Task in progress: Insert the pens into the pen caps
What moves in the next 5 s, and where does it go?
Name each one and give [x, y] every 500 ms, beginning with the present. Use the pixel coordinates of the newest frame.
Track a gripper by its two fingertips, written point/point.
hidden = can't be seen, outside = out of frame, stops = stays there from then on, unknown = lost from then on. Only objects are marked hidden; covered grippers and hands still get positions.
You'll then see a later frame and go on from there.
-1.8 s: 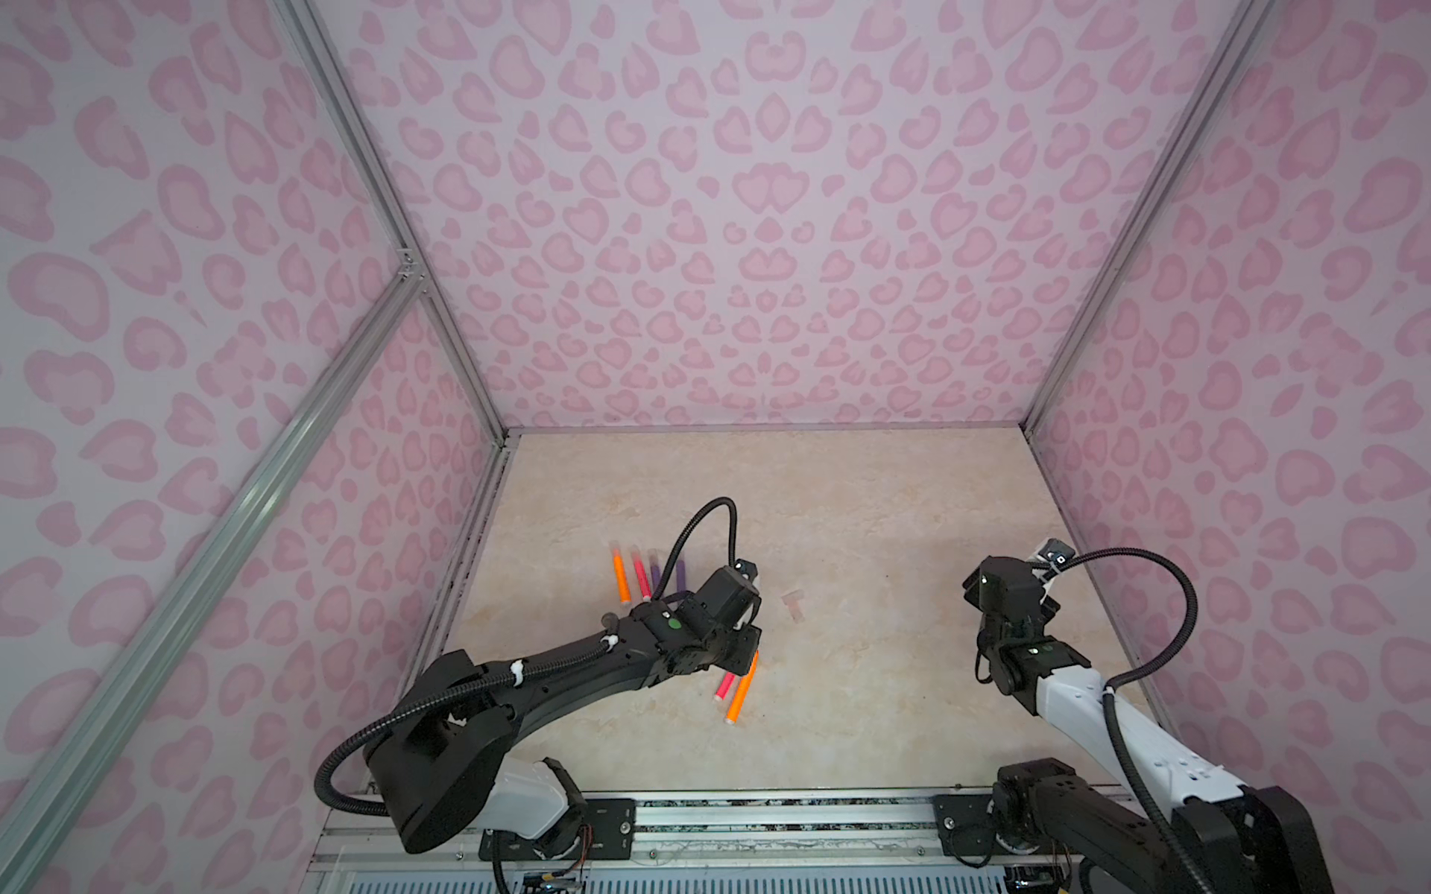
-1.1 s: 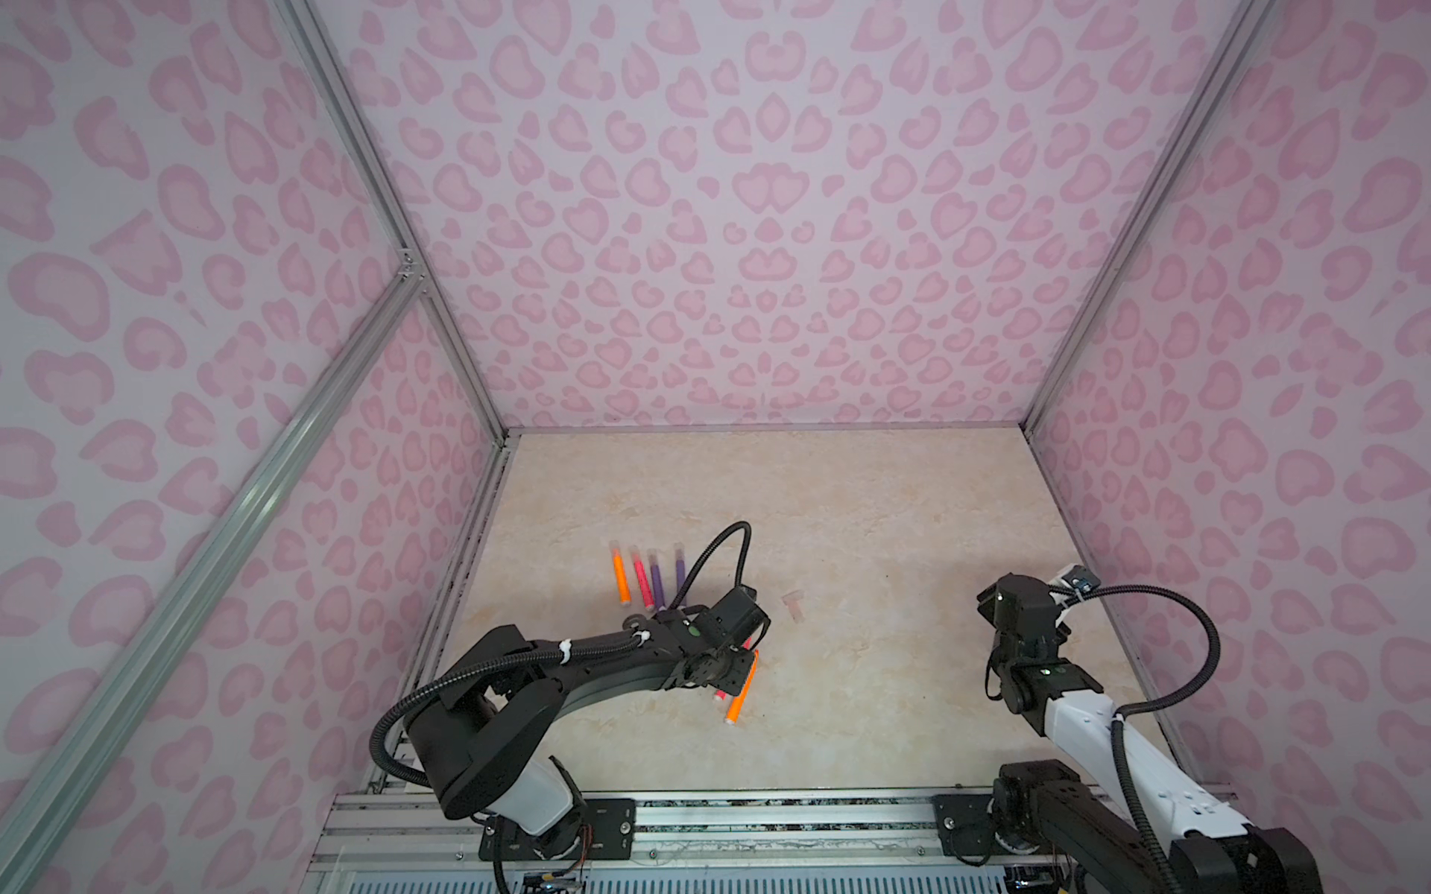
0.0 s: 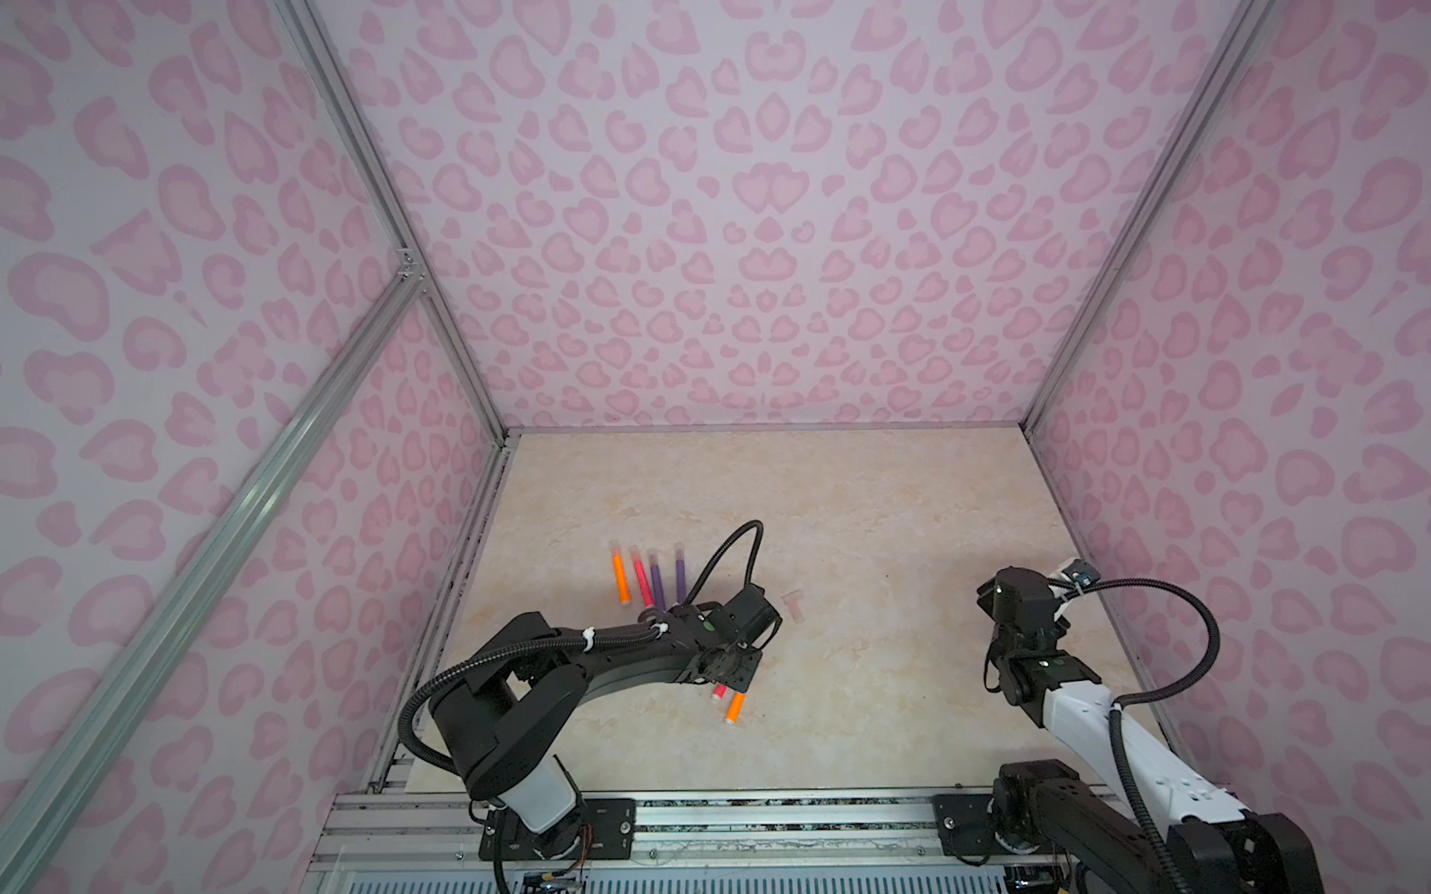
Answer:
pink highlighter pen: [733, 666] [732, 665] [731, 664] [733, 662] [718, 639] [734, 601] [753, 588] [767, 592] [763, 595] [753, 595] [749, 597]
robot's left gripper: [724, 658]/[742, 667] [722, 659]/[738, 667] [723, 661]/[738, 669] [730, 660]/[739, 665] [720, 631]/[726, 633] [723, 575]/[729, 577] [765, 582]/[771, 586] [770, 589]/[775, 594] [764, 590]/[771, 595] stops
robot's right gripper: [1009, 572]/[1041, 603] [1008, 573]/[1040, 604] [1009, 574]/[1041, 605] [1010, 574]/[1041, 606] [1008, 571]/[1040, 603] [861, 548]/[897, 557] [761, 571]/[791, 569] [757, 568]/[774, 568] [757, 567]/[761, 567] [745, 567]/[749, 567] [744, 570]/[748, 570]

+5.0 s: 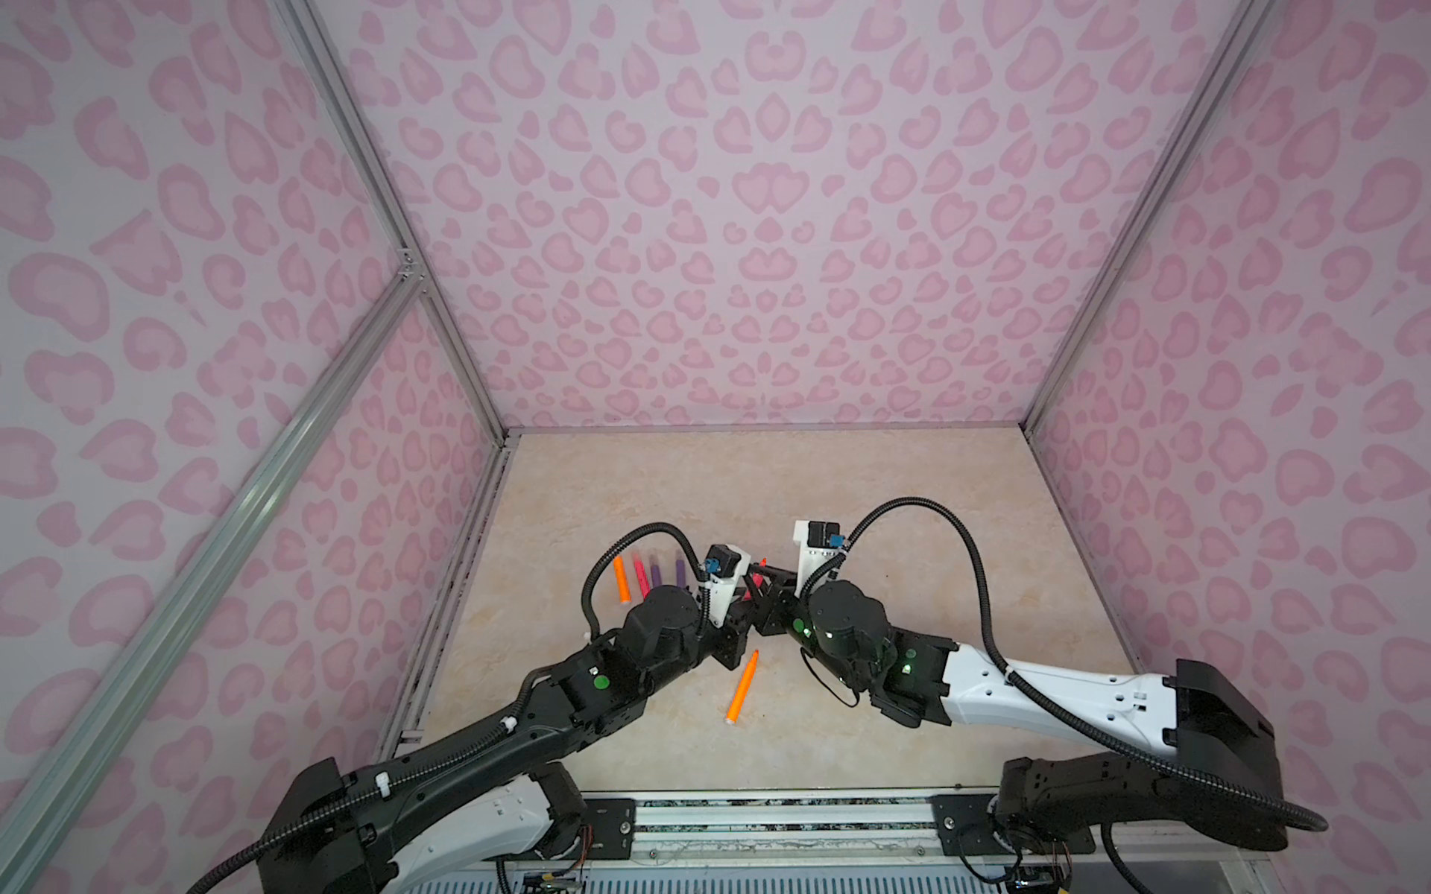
pink highlighter pen: [749, 597] [749, 600] [757, 598] [764, 597] [765, 597] [765, 598] [761, 597] [758, 595] [757, 595] [746, 588] [708, 567]
robot's left gripper: [754, 592]/[766, 600] [754, 598]/[759, 601] [762, 593]/[769, 598] [768, 592]/[775, 597] [765, 591]/[775, 598] [766, 593]/[770, 596] [762, 585]/[769, 590] [762, 586]/[769, 591] [761, 585]/[772, 593] [756, 583]/[764, 588] [691, 560]/[700, 560]
robot's right gripper: [743, 570]/[748, 570] [740, 577]/[745, 577] [753, 574]/[765, 574] [758, 561]/[769, 562] [757, 565]/[761, 565] [756, 569]/[760, 569] [760, 568]/[783, 568] [756, 566]/[761, 566] [754, 568]/[759, 568] [743, 567]/[766, 566] [806, 583]/[829, 585]

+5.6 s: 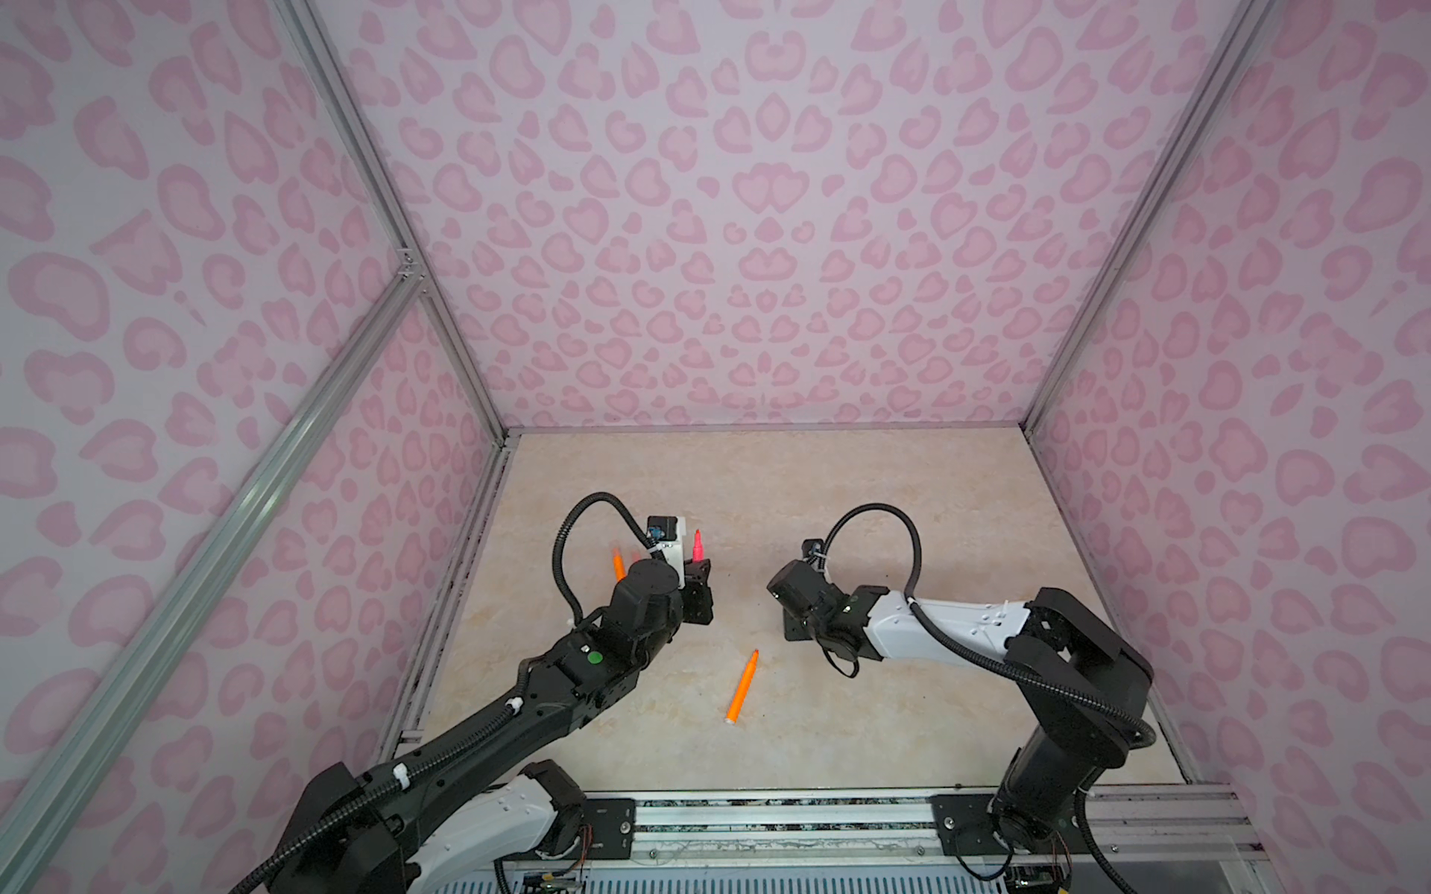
pink highlighter pen: [695, 565] [697, 565] [699, 565] [700, 567] [702, 568] [704, 568] [706, 568] [707, 568] [718, 571] [737, 577] [760, 594]
translucent pink pen cap: hidden hidden [794, 610] [794, 610] [794, 610] hidden hidden hidden hidden hidden [821, 525]
robot's left gripper: [699, 562]/[708, 563] [702, 562]/[710, 563] [703, 562]/[711, 563] [705, 563]/[713, 564] [705, 565]/[713, 565] [708, 566]/[716, 567] [708, 566]/[716, 567] [710, 566]/[717, 567] [710, 566]/[718, 567] [727, 568]/[734, 570] [771, 589]/[777, 594]
robot's right gripper: [794, 609]/[815, 608] [796, 621]/[817, 619] [810, 612]/[830, 611] [813, 597]/[832, 598] [812, 583]/[832, 584] [800, 584]/[816, 585] [801, 590]/[815, 590] [801, 593]/[813, 593] [802, 592]/[811, 593] [820, 577]/[826, 577] [830, 521]/[835, 523]

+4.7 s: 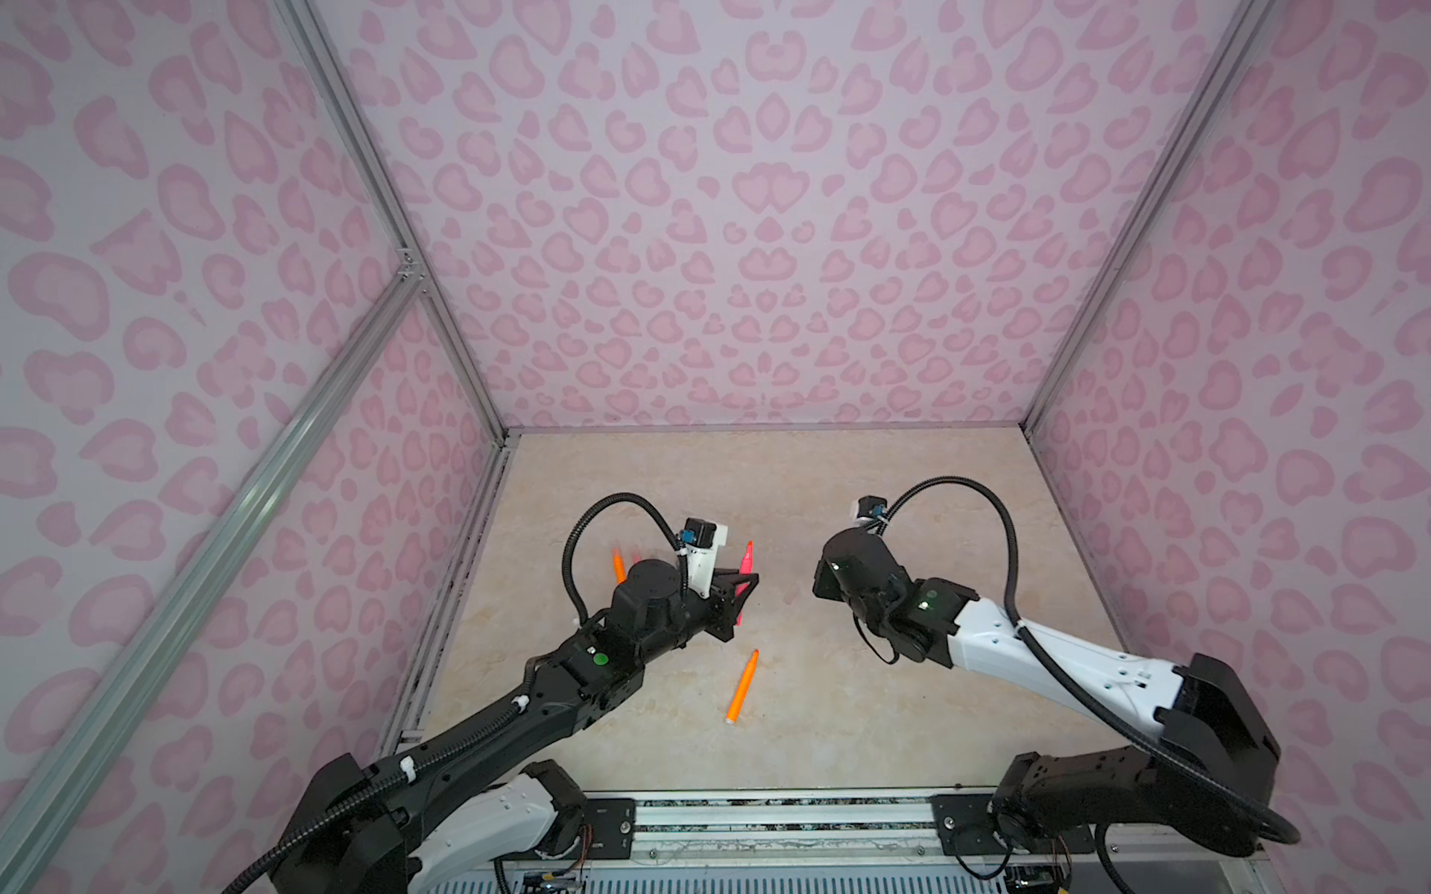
pink highlighter pen: [745, 579] [764, 599] [760, 601] [760, 601] [759, 603] [757, 607] [754, 610] [752, 606] stops
translucent pink pen cap: hidden [812, 528] [771, 541] [771, 538] [766, 546] [765, 559] [762, 567] hidden hidden hidden hidden
robot's left gripper: [750, 575]/[757, 578] [773, 591]/[779, 596] [770, 590]/[776, 596] [770, 591]/[776, 596] [768, 588]/[773, 593] [765, 594]/[771, 599] [766, 601]/[772, 606] [763, 591]/[769, 597] stops
robot's right gripper: [826, 555]/[832, 556] [808, 516]/[813, 516] [771, 535]/[776, 534] [769, 534]/[775, 533] [764, 539]/[769, 539] [761, 555]/[765, 554] [761, 569]/[765, 568] [758, 560]/[785, 554] [742, 537]/[766, 537] [730, 539]/[750, 538] [733, 538]/[753, 537]

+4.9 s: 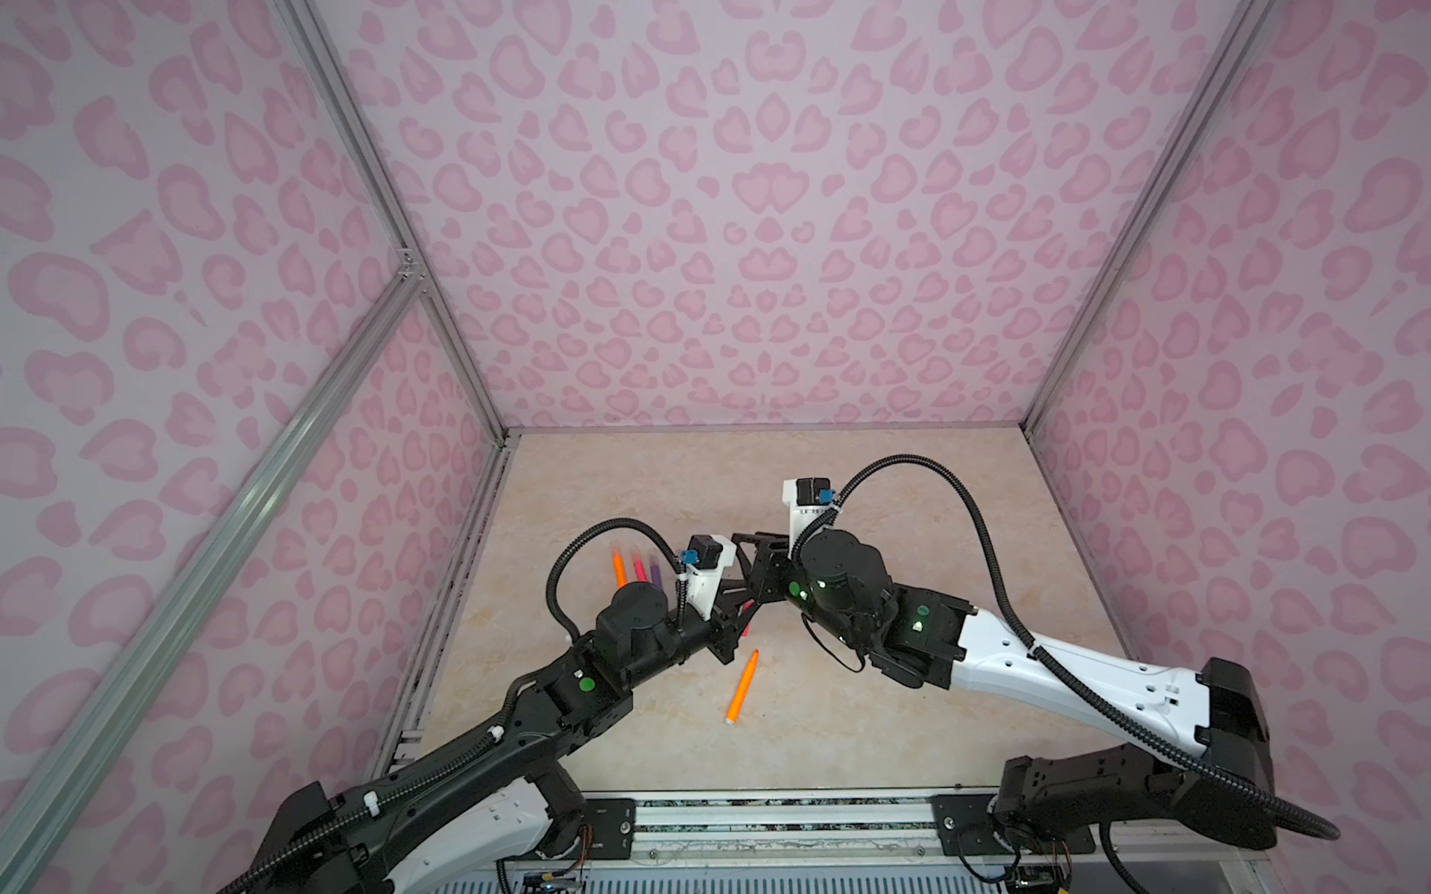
pink highlighter pen: [749, 599] [751, 599] [751, 603] [751, 621] [750, 628] [744, 631] [737, 613] [721, 582] [706, 582] stops
translucent pink pen cap: hidden hidden hidden hidden [765, 588] hidden hidden [733, 550] hidden hidden hidden
robot's left gripper: [762, 585]/[769, 591] [763, 586]/[769, 591] [761, 585]/[768, 590] [762, 605]/[768, 611] [763, 615]/[769, 622] [748, 620]/[754, 626] [753, 613]/[760, 619] [715, 559]/[723, 560] [705, 583]/[712, 582] stops
robot's right gripper: [733, 538]/[753, 537] [737, 531]/[757, 531] [744, 532]/[746, 532] [745, 557]/[749, 556] [740, 569]/[744, 568] [738, 578]/[745, 578] [747, 570]/[753, 570] [813, 557]/[854, 562] [944, 555]/[986, 579] [976, 561]/[1019, 591] [973, 561]/[1015, 590]

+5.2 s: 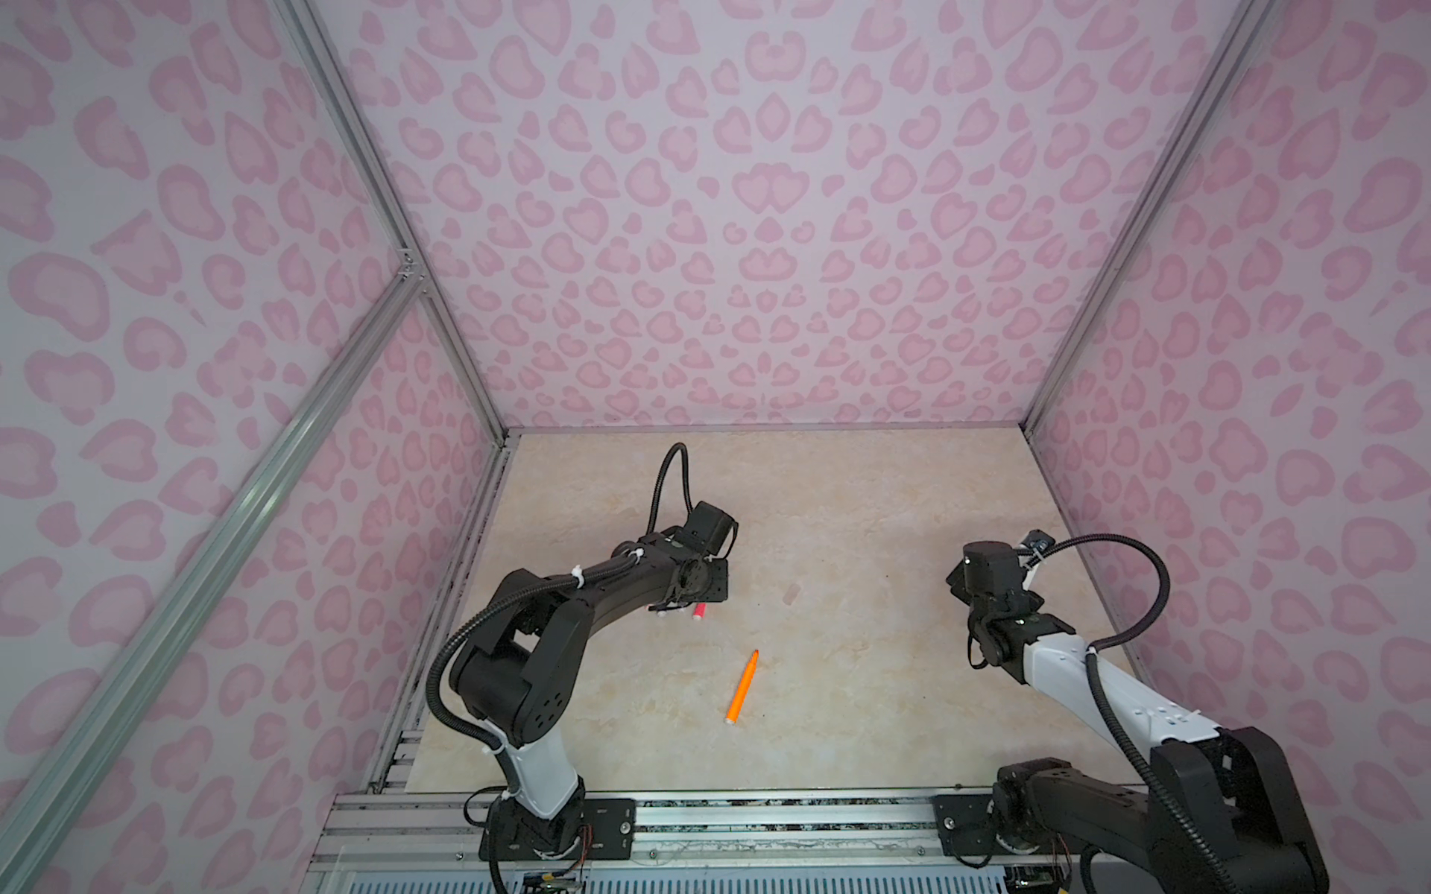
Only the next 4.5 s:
orange highlighter pen: [742, 686] [742, 686] [742, 686] [742, 686] [742, 686] [742, 686] [742, 686] [741, 684] [751, 638] [767, 572]
robot's left gripper: [695, 586]/[718, 586] [702, 617]/[730, 621] [722, 676]/[745, 686] [730, 682]/[751, 692] [733, 682]/[748, 689] [739, 678]/[752, 685] [736, 677]/[748, 684] [737, 676]/[746, 682] [746, 668]/[753, 672] [752, 561]/[760, 563]
robot's right gripper: [974, 562]/[1015, 590] [974, 562]/[1015, 590] [974, 560]/[1013, 587] [974, 561]/[1012, 588] [974, 562]/[1012, 588] [974, 562]/[1012, 588] [974, 562]/[1012, 588] [974, 562]/[1011, 588] [976, 561]/[1012, 587] [913, 535]/[950, 553]

